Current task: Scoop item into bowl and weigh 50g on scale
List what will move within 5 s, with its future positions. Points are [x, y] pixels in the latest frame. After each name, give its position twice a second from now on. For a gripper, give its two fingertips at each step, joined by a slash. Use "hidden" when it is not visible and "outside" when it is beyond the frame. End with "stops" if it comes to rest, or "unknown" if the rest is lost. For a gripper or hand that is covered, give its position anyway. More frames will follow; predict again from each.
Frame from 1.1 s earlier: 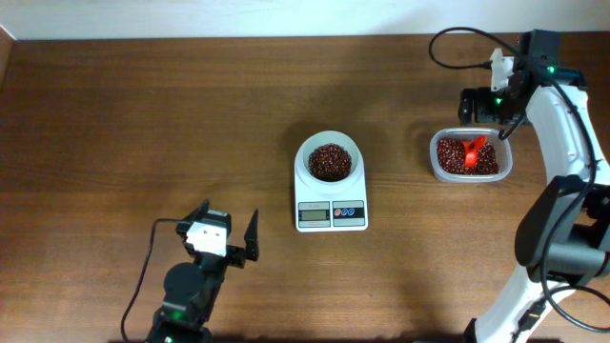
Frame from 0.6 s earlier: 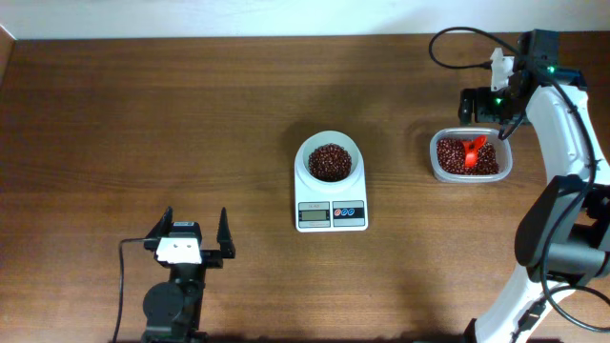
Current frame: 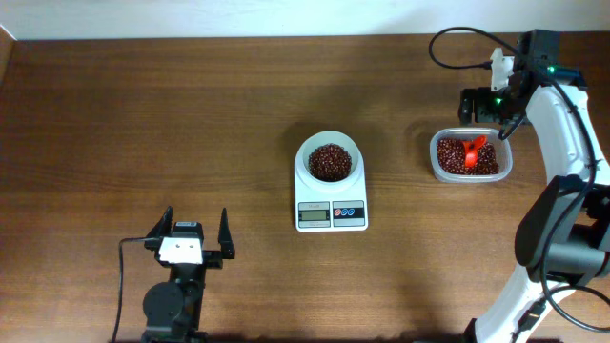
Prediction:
robot's right gripper: [461, 113]/[505, 113] [461, 113]/[505, 113] [465, 106]/[511, 105] [520, 62]/[588, 59] [507, 103]/[571, 101] [455, 185]/[503, 184] [436, 217]/[480, 215] [428, 233]/[470, 230] [419, 232]/[462, 225] [426, 213]/[476, 203] [427, 212]/[479, 202]

